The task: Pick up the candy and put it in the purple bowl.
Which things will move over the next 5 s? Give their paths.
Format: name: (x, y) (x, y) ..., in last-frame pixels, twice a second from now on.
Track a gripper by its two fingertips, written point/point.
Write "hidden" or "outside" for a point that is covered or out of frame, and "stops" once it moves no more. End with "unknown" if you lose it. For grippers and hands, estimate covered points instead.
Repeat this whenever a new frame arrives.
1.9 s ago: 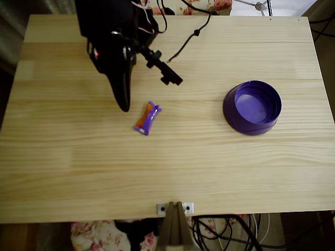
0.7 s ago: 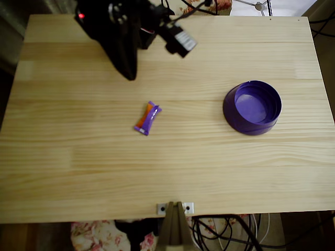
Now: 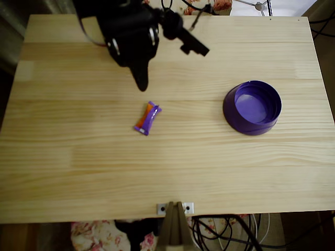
gripper: (143, 90)/(143, 90) (124, 107)/(124, 107) (141, 107)/(150, 112) (140, 109)/(155, 115) (142, 115)/(154, 121) (141, 117)/(148, 121) (143, 116)/(148, 119) (142, 118)/(152, 123) (135, 121)/(146, 128) (137, 116)/(148, 122) (142, 113)/(149, 117)

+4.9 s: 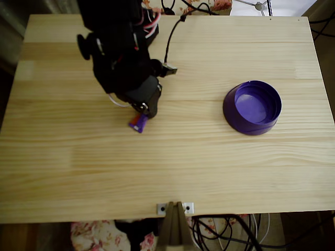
purple and orange wrapped candy: (143, 116) (142, 115) (142, 110) (176, 100) (220, 88) (264, 81) (278, 75) (277, 60) hidden (280, 50) (280, 50)
gripper: (141, 112)/(149, 116) (143, 115)/(146, 117) (142, 111)/(145, 113) (150, 105)/(153, 106) (208, 87)/(212, 87) (260, 79)/(265, 79) (274, 74)/(278, 74) (271, 88)/(281, 88) (252, 89)/(264, 89) (250, 63)/(270, 59) (264, 48)/(288, 40)

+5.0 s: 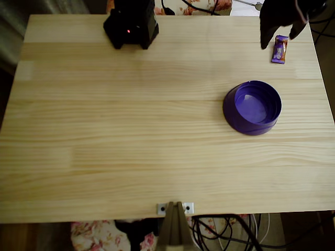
gripper: (264, 48)/(288, 40) (272, 32)/(302, 25) (299, 35)/(311, 32) (287, 44)/(299, 43) (279, 47)/(296, 46) (276, 52)/(294, 51) (277, 62)/(289, 62) (277, 61)/(282, 61) (277, 61)/(279, 61) (271, 62)/(286, 64) (261, 57)/(274, 59)

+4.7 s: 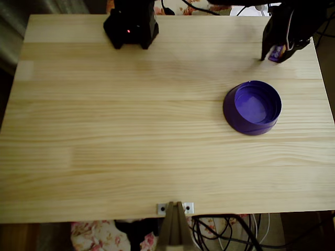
gripper: (264, 61)/(278, 63) (267, 53)/(279, 55) (275, 36)/(284, 37) (288, 40)/(298, 40) (283, 47)/(294, 48) (269, 52)/(287, 56) (265, 43)/(281, 46) (279, 34)/(294, 35) (275, 36)/(297, 37) (273, 40)/(295, 41) (273, 45)/(297, 46)

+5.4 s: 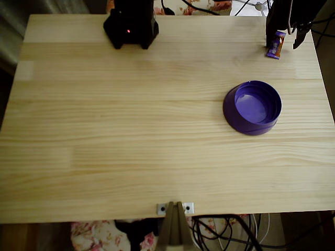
purple and orange wrapped candy: (276, 45) (275, 46) (274, 46) (275, 48) (277, 54) (272, 71) (267, 88) (263, 101) (260, 103) (258, 105) (258, 106)
gripper: (268, 48)/(291, 50) (268, 49)/(282, 51) (268, 51)/(277, 52) (268, 51)/(276, 52) (277, 53)/(286, 54) (293, 65)/(304, 65) (277, 87)/(287, 88) (255, 98)/(264, 100) (250, 98)/(268, 102) (258, 94)/(260, 94) (235, 105)/(235, 105)

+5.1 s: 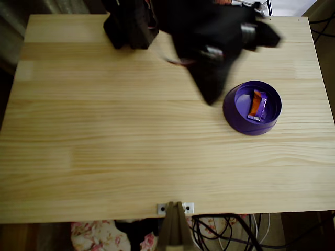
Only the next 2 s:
gripper: (217, 106)/(217, 106) (119, 90)/(119, 90) (105, 100)/(105, 100) (109, 111)/(109, 111) (109, 111)/(109, 111)

